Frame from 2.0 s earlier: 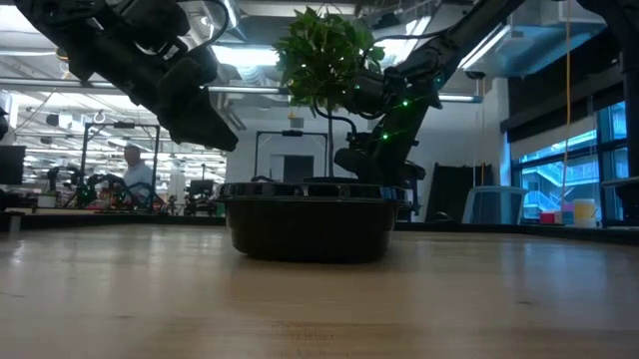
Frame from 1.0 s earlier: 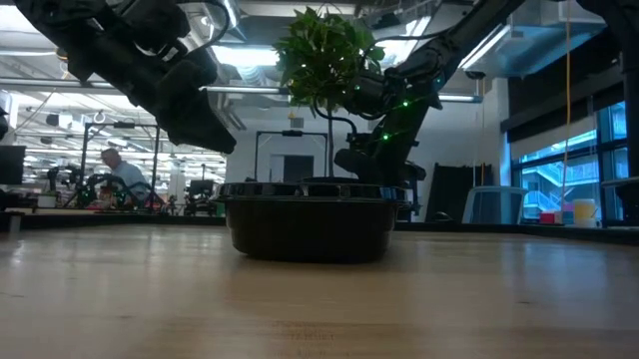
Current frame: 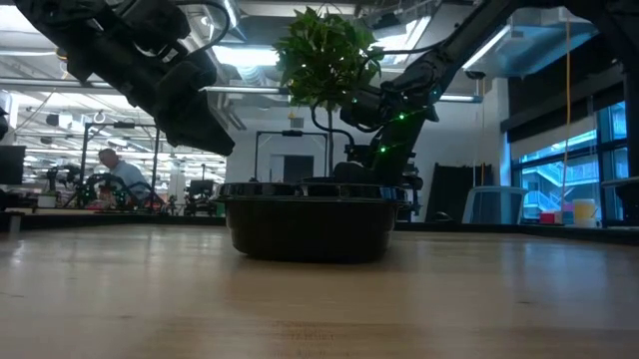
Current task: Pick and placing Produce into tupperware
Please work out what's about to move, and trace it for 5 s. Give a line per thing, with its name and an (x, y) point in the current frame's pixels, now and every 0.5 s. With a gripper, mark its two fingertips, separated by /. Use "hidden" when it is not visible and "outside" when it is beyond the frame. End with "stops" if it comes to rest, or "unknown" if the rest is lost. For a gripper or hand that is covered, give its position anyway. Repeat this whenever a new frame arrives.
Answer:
red strawberry: hidden hidden hidden (343, 140) (324, 179) hidden hidden hidden hidden hidden hidden
robot's left gripper: (230, 154)/(232, 148) (229, 155)/(231, 150) (229, 155)/(231, 149) (230, 154)/(232, 149) (230, 154)/(232, 149) (230, 154)/(232, 149) (230, 154)/(232, 149) (230, 154)/(232, 149) (228, 156)/(233, 151) (228, 166)/(236, 163) (232, 197)/(240, 196)
robot's right gripper: (361, 224)/(369, 224) (366, 224)/(366, 224) (381, 204)/(381, 204) (356, 136)/(356, 136) (337, 170)/(337, 170) (338, 200)/(338, 200) (337, 199)/(339, 200) (328, 155)/(336, 166) (380, 114)/(388, 118) (386, 126)/(395, 128) (430, 157)/(439, 157)

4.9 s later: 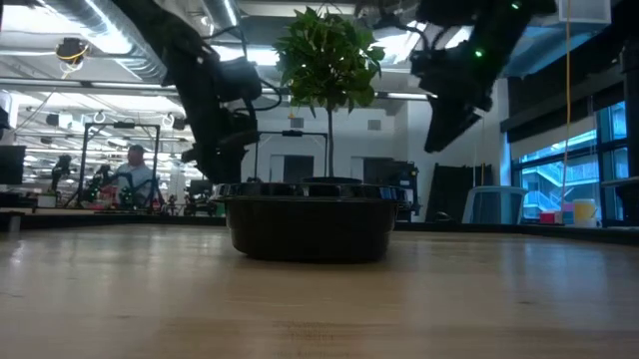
robot's left gripper: (229, 195)/(237, 194) (237, 198)/(245, 197) (234, 198)/(248, 196) (232, 201)/(247, 198) (231, 210)/(247, 208) (232, 221)/(247, 221) (231, 221)/(245, 221) (229, 229)/(242, 230) (231, 230)/(242, 231) (235, 230)/(239, 231) (238, 229)/(238, 229)
robot's right gripper: (430, 156)/(438, 154) (446, 180)/(455, 181) (448, 185)/(457, 187) (444, 182)/(454, 184) stops

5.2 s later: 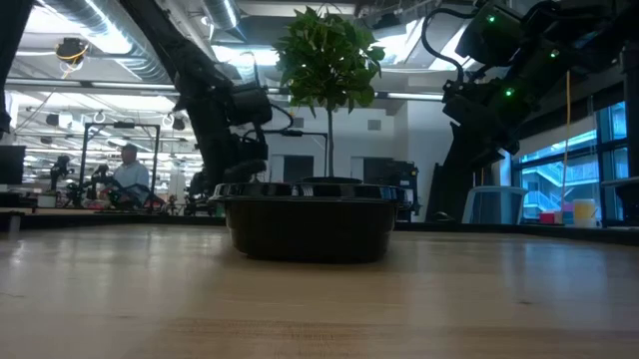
red strawberry: hidden (280, 177) (289, 152) (288, 145) (294, 154) hidden hidden hidden hidden hidden hidden
robot's left gripper: (240, 220)/(240, 220) (267, 184)/(267, 184) (272, 164)/(272, 164) (268, 158)/(268, 157) (277, 167)/(277, 167) (276, 168)/(273, 161) (267, 119)/(265, 111) (259, 158)/(259, 153) (269, 157)/(267, 152) (267, 159)/(267, 157) (268, 158)/(266, 158)
robot's right gripper: (443, 182)/(453, 185) (443, 182)/(453, 185) (443, 182)/(453, 185) (443, 182)/(453, 185) (442, 182)/(453, 185) (443, 182)/(453, 185) (443, 183)/(454, 185) (441, 181)/(451, 183) (433, 174)/(443, 178) (414, 155)/(423, 158) (413, 155)/(422, 158)

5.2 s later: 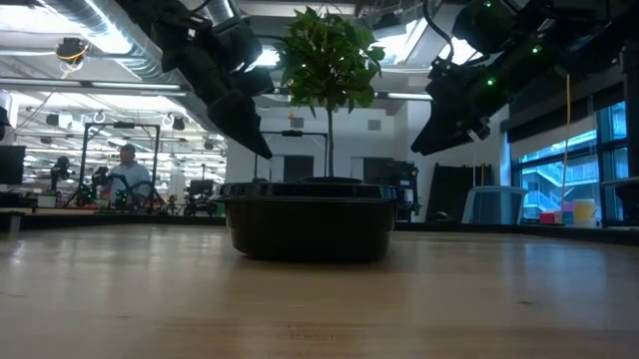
dark grape: hidden hidden hidden hidden hidden hidden hidden (316, 145) (320, 140) (326, 160) (328, 177)
robot's left gripper: (269, 158)/(267, 158) (285, 194)/(283, 197) (301, 210)/(300, 214) (296, 221)/(294, 226) (293, 233)/(292, 237) (292, 234)/(291, 238) (290, 231)/(289, 234) (311, 160)/(311, 160) (326, 145)/(325, 143) (330, 178)/(329, 177) (333, 182)/(332, 182)

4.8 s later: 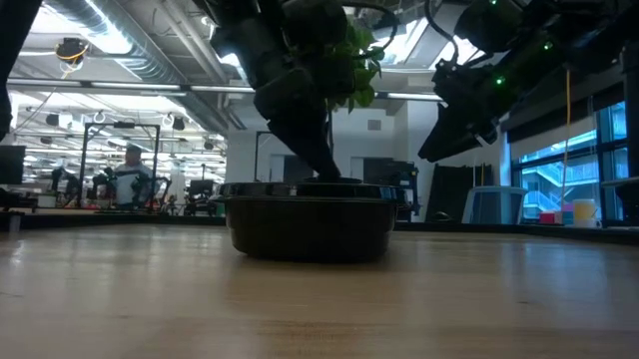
robot's left gripper: (333, 182)/(332, 181) (330, 183)/(331, 184) (327, 183)/(329, 184) (292, 139)/(289, 137) (276, 162)/(266, 163) (285, 197)/(272, 200) (283, 209)/(268, 212) (288, 217)/(274, 223) (293, 226)/(280, 233) (286, 236)/(275, 243) (275, 242)/(274, 243)

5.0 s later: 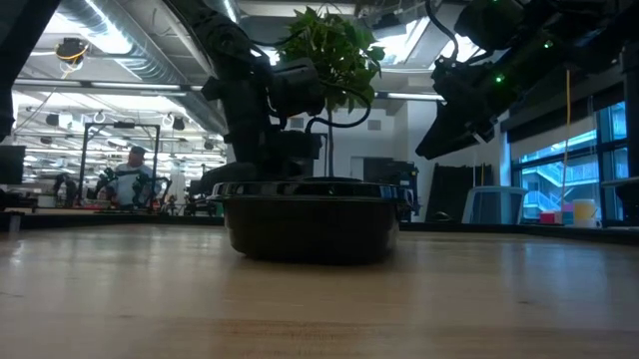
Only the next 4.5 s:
dark grape: hidden hidden (290, 155) (312, 140) (321, 148) hidden hidden hidden hidden hidden
robot's left gripper: (275, 242)/(274, 243) (267, 222)/(267, 222) (279, 154)/(279, 154) (295, 150)/(295, 150) (311, 173)/(311, 173) (303, 203)/(303, 203) (294, 206)/(294, 206) (305, 180)/(302, 180) (276, 152)/(275, 151) (301, 115)/(301, 111)

